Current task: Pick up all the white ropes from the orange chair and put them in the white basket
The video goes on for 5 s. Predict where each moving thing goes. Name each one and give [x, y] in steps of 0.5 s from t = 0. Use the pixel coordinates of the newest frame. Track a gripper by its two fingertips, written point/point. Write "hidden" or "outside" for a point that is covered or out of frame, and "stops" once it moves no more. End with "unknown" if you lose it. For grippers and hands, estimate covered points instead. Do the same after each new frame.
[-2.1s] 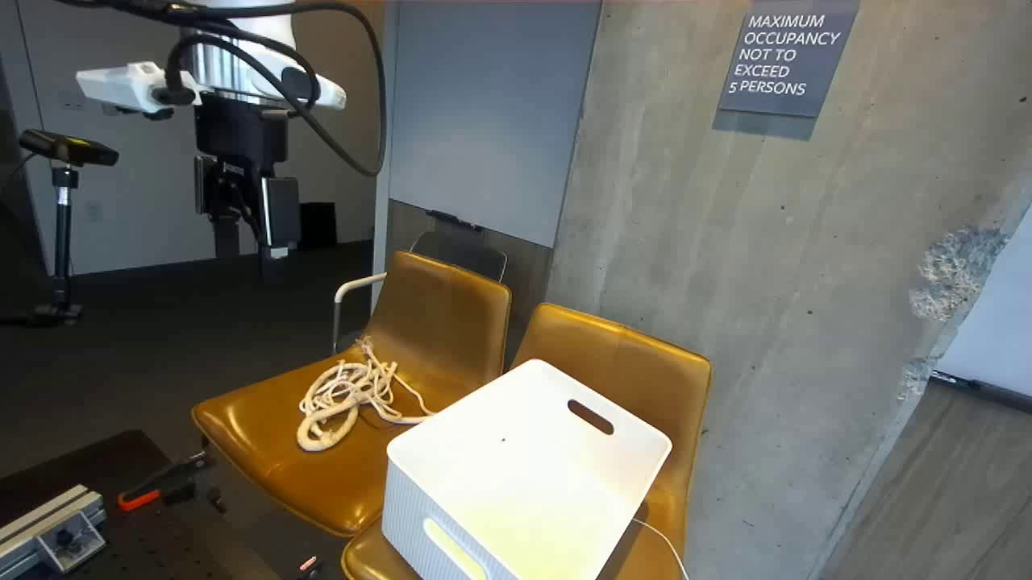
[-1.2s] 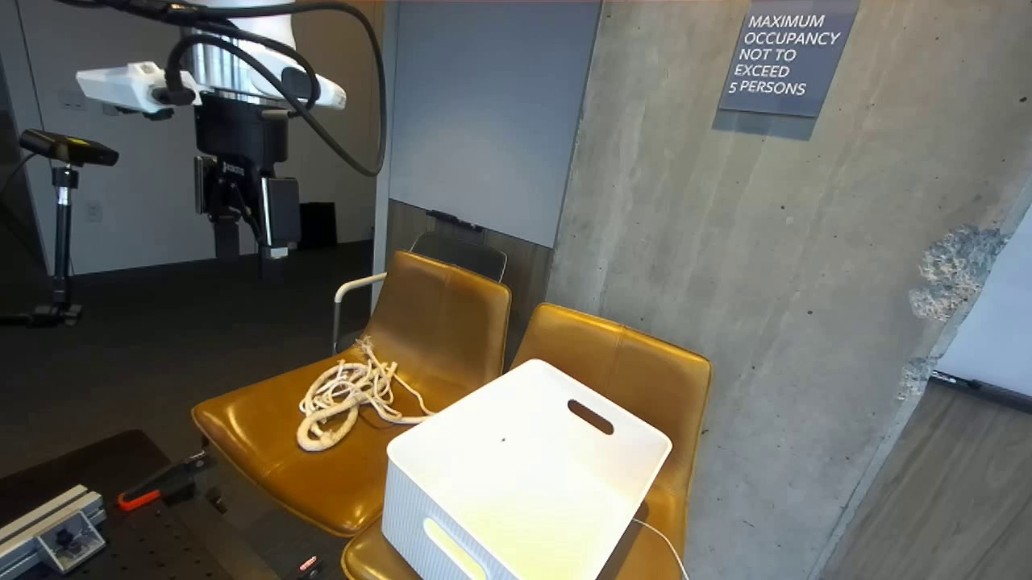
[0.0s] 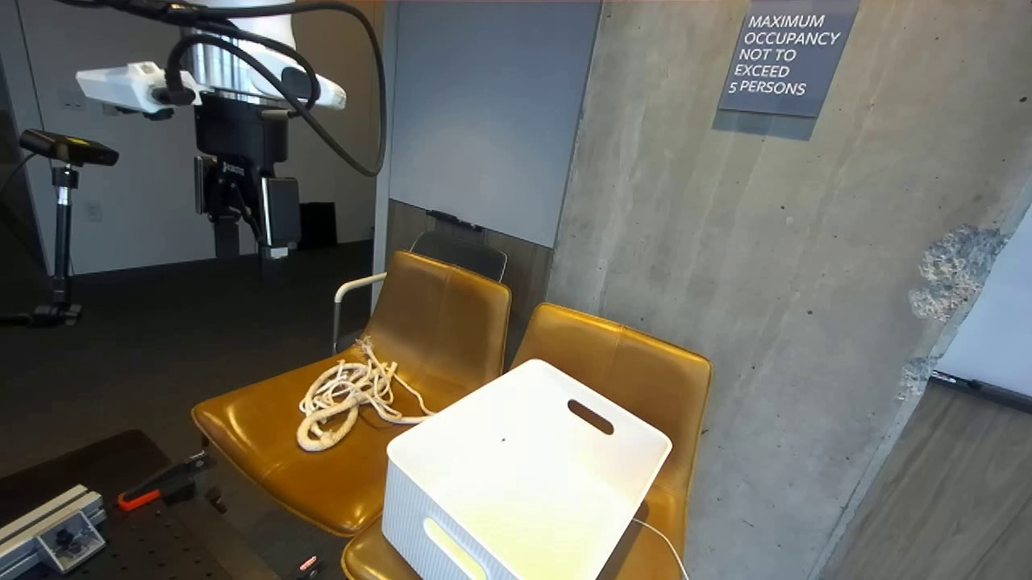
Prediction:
bundle of white ropes: [343, 400] [343, 400] [343, 400] [343, 400] [343, 400] [343, 400] [345, 400] [347, 401] [350, 403] [368, 357] [388, 281]
long thin white rope: [374, 398] [374, 398] [374, 398] [374, 398] [374, 398] [374, 398] [375, 399] [376, 400] [377, 401] [384, 376] [395, 338]
short frayed white rope: [369, 398] [369, 398] [369, 398] [369, 398] [369, 398] [369, 398] [370, 399] [371, 400] [372, 401] [369, 399] [391, 392]
gripper: [273, 279]/[232, 258] [270, 284]/[227, 265] [280, 299]/[231, 287] [331, 303]/[285, 296] [362, 330]/[319, 327] [395, 376]/[355, 374] [387, 416]/[348, 413] [383, 426]/[365, 424] [378, 412]/[378, 412] [394, 345]/[394, 345] [406, 261]/[406, 261]

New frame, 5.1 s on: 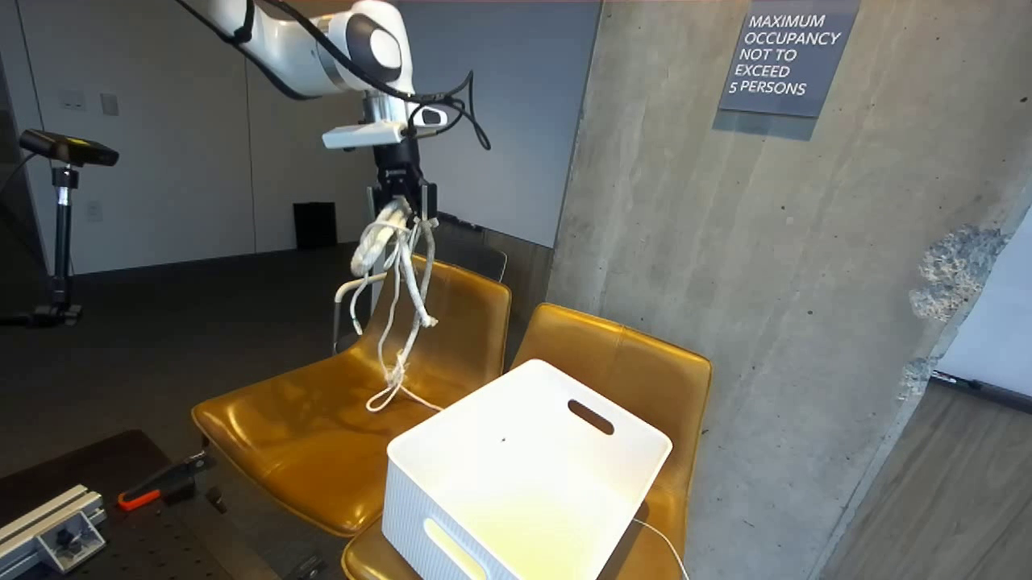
bundle of white ropes: [393, 259] [463, 241] [532, 223] [596, 211] [582, 274] [582, 301] [578, 339] [574, 378] [568, 423] [557, 487] [552, 517]
long thin white rope: [398, 327] [455, 321] [512, 315] [564, 311] [553, 342] [553, 358] [547, 387] [541, 416] [534, 439] [522, 450] [516, 454]
short frayed white rope: [398, 390] [393, 407] [388, 424] [384, 440] stops
gripper: [411, 239]/[411, 239] [462, 149]/[462, 149] [561, 110]/[561, 110] [616, 182]/[616, 182] [598, 240]/[598, 240] [604, 263]/[604, 263] [608, 290]/[608, 290] [600, 354]/[600, 354] [586, 363]/[586, 363] [595, 360]/[565, 349] [589, 318]/[531, 301]

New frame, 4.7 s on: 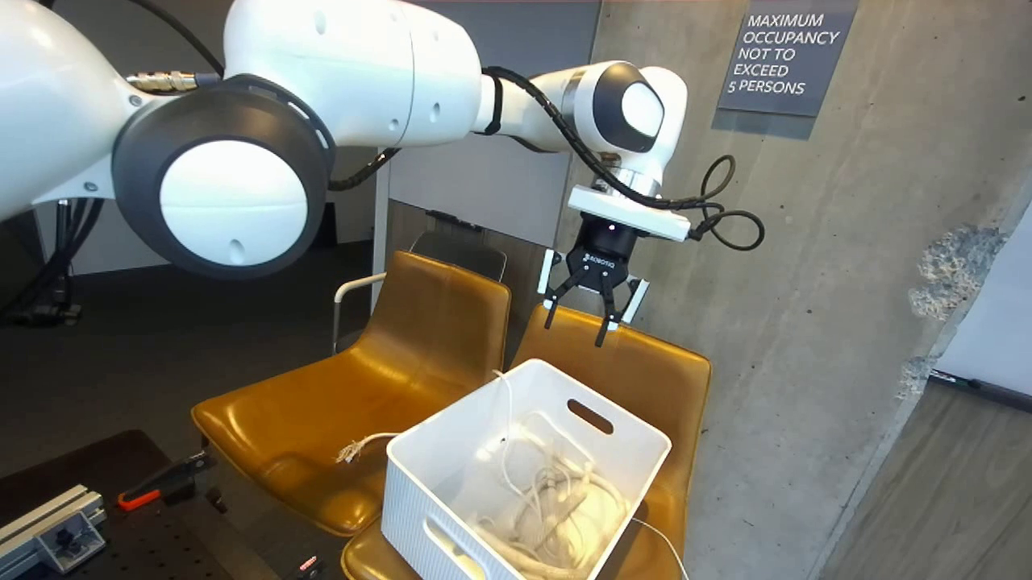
gripper: [596, 347]/[551, 332] [569, 290]/[511, 277] [514, 253]/[450, 238] [484, 296]/[422, 275] [499, 326]/[444, 317] [494, 331]/[442, 336] [436, 331]/[386, 349] [404, 300]/[357, 323] [406, 298]/[359, 319] [418, 289]/[374, 314] [475, 277]/[436, 304]

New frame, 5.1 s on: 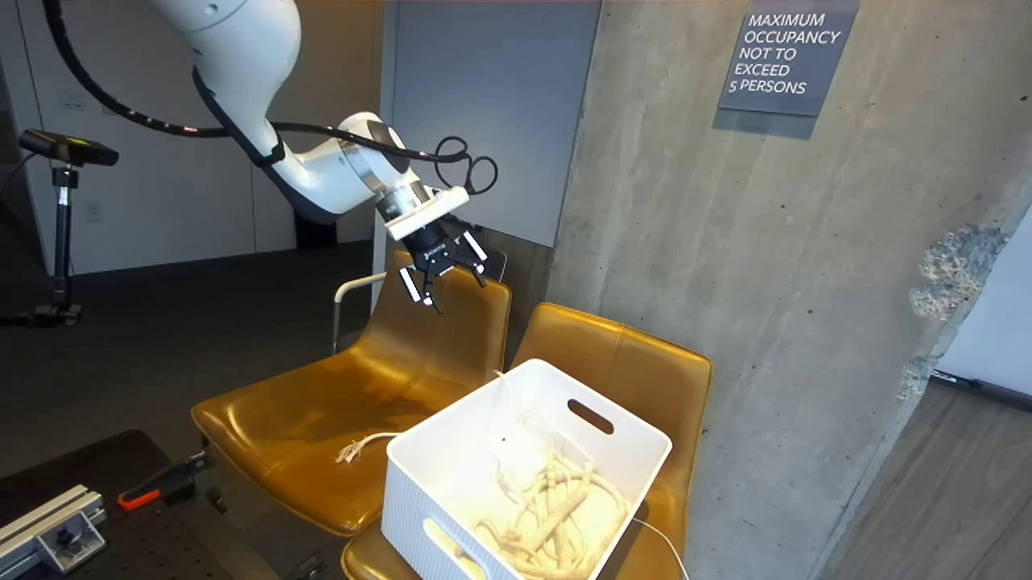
long thin white rope: [516, 454] [516, 454] [516, 454] [516, 454] [516, 454] [517, 446] [531, 403] [570, 375] [586, 374] [546, 335] [561, 330]
gripper: [484, 286]/[445, 311] [492, 317]/[451, 336] [507, 329]/[469, 348] [517, 355]/[479, 373] [515, 368]/[489, 379] [506, 375]/[502, 377] [536, 306]/[535, 307] [630, 258]/[627, 259] [618, 268]/[616, 269] [565, 207]/[562, 208] [588, 183]/[586, 184]

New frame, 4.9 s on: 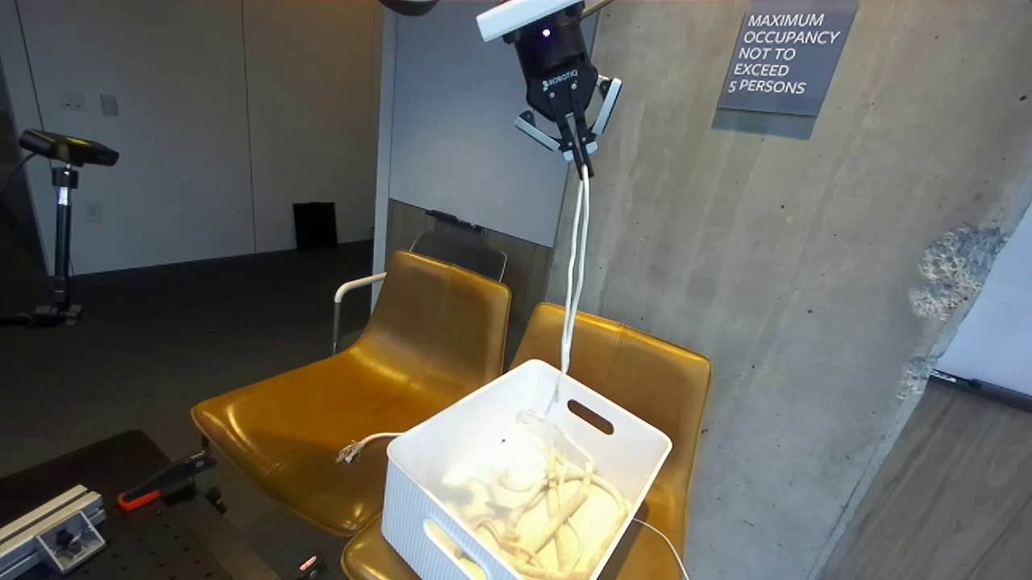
long thin white rope: [564, 327] [540, 357] [537, 501] stops
short frayed white rope: [384, 440] [384, 440] [384, 440] [384, 440] [384, 440] [384, 440] [384, 440] [386, 439] [397, 434] [415, 426] [430, 392]
gripper: [592, 178]/[589, 178] [584, 226]/[580, 227] [594, 233]/[553, 245] [503, 284]/[451, 296] [469, 342]/[422, 353] [467, 370]/[424, 384] [446, 399]/[404, 412] [449, 421]/[408, 435] [453, 429]/[426, 439] [453, 433]/[449, 434] [452, 393]/[452, 393]

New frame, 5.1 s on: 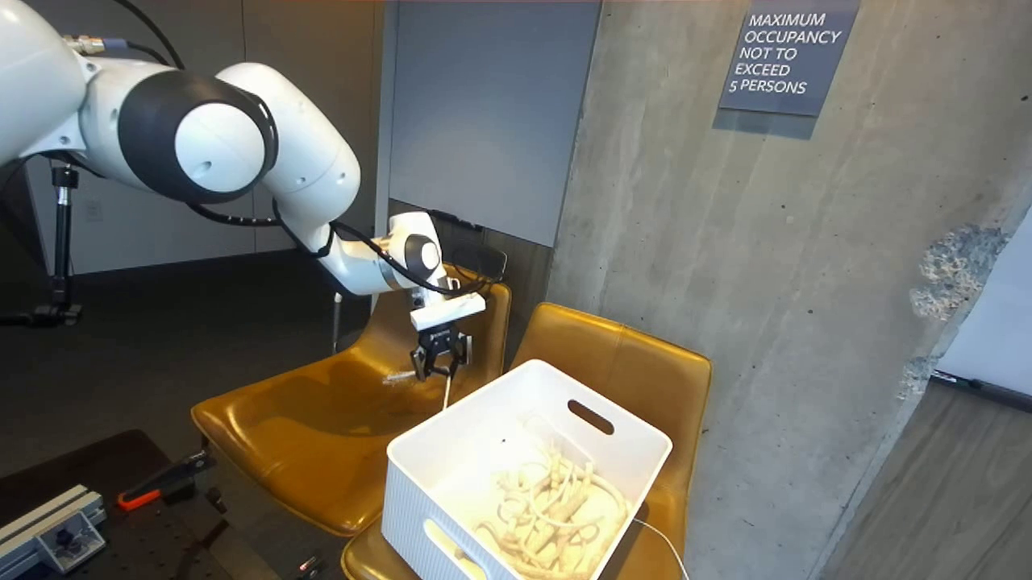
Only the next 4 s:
short frayed white rope: [432, 387] [473, 317] [520, 301] [532, 344] [556, 365] [549, 484] stops
gripper: [453, 383]/[453, 383] [498, 298]/[498, 298] [559, 280]/[559, 280] [557, 333]/[557, 333] [587, 351]/[586, 351] [603, 352]/[568, 357] [531, 314]/[477, 316] [456, 302]/[405, 300] [442, 301]/[392, 298]

